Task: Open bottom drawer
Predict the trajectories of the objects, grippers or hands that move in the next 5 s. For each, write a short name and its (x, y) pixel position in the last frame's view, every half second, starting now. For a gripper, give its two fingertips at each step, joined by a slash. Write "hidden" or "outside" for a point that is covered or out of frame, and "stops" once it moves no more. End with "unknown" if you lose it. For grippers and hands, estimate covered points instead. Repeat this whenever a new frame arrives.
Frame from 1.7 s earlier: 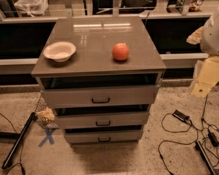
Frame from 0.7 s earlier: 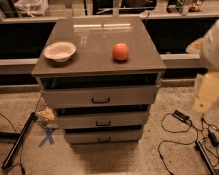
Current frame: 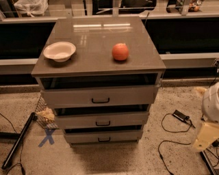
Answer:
white gripper with tan fingers: (194, 89)/(195, 150) (183, 93)/(188, 151) (164, 108)/(172, 163) (147, 124)/(158, 174) (133, 127)/(146, 174) (118, 126)/(130, 173) (109, 121)/(119, 167) (100, 119)/(109, 162) (95, 120)/(101, 162) (92, 122)/(96, 161) (97, 125)/(100, 162)

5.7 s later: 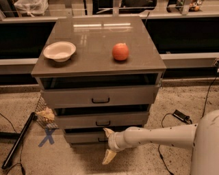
white gripper with tan fingers: (104, 129)/(104, 164) (102, 127)/(105, 161) (103, 127)/(106, 159) (110, 129)/(113, 160) (112, 130)/(114, 161) (112, 129)/(114, 159) (115, 126)/(114, 153) (118, 126)/(116, 151) (118, 126)/(116, 150) (116, 126)/(117, 150) (116, 126)/(119, 151)

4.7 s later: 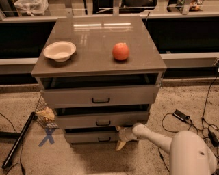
white gripper with tan fingers: (116, 126)/(117, 150) (116, 126)/(120, 151) (116, 128)/(120, 149) (117, 131)/(119, 145) (119, 135)/(120, 146) (121, 137)/(123, 154) (124, 137)/(126, 160) (125, 132)/(128, 162) (124, 129)/(127, 157) (123, 127)/(125, 152) (121, 130)/(123, 149)

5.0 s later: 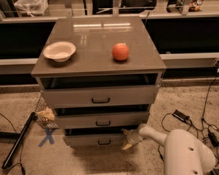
gray drawer with black handle: (103, 137) (104, 140) (104, 143) (104, 141) (104, 141) (104, 141) (104, 141) (104, 142) (104, 145) (104, 147) (104, 147)
white gripper with tan fingers: (121, 130)/(123, 149) (124, 136)/(125, 148) (125, 142)/(125, 151) (125, 138)/(125, 150) (126, 134)/(127, 155) (127, 132)/(128, 160) (126, 134)/(130, 162) (127, 140)/(129, 160) (128, 148)/(129, 159) (129, 153)/(130, 159) (130, 153)/(130, 159)

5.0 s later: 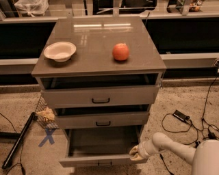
white gripper with tan fingers: (130, 153)/(130, 159) (129, 151)/(131, 161) (128, 143)/(133, 166) (126, 138)/(132, 167) (122, 136)/(127, 160) (121, 142)/(123, 153) (121, 148)/(122, 150) (120, 149)/(121, 151) (119, 150)/(120, 152) (119, 150)/(120, 152) (117, 149)/(119, 151)

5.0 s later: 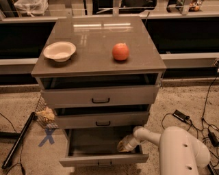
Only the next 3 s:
gray drawer with black handle: (104, 147) (104, 147) (104, 149) (104, 151) (105, 154) (105, 156) (105, 157)
white gripper with tan fingers: (117, 149)/(119, 151) (118, 150)/(119, 153) (120, 153)/(123, 156) (124, 159)/(126, 161) (125, 164)/(126, 166) (124, 167)/(126, 169) (123, 163)/(125, 166)

